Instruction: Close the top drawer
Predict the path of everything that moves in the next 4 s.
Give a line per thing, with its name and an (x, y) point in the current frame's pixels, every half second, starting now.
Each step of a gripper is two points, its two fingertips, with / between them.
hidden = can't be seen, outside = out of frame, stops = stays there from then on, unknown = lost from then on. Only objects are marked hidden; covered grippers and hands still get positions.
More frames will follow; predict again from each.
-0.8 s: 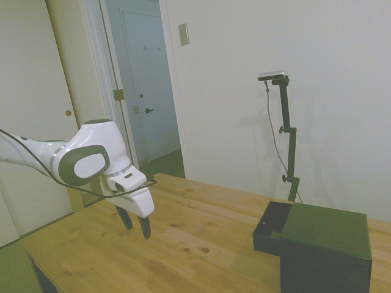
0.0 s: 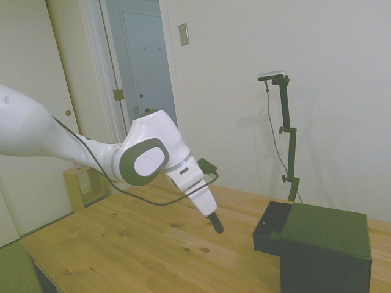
gripper: (217, 230)/(205, 216) (253, 230)/(245, 214) (250, 228)/(246, 212) (241, 225)/(239, 216) (239, 227)/(239, 224) (252, 232)/(252, 232) (260, 234)/(260, 234) (272, 236)/(272, 236) (280, 241)/(280, 241)

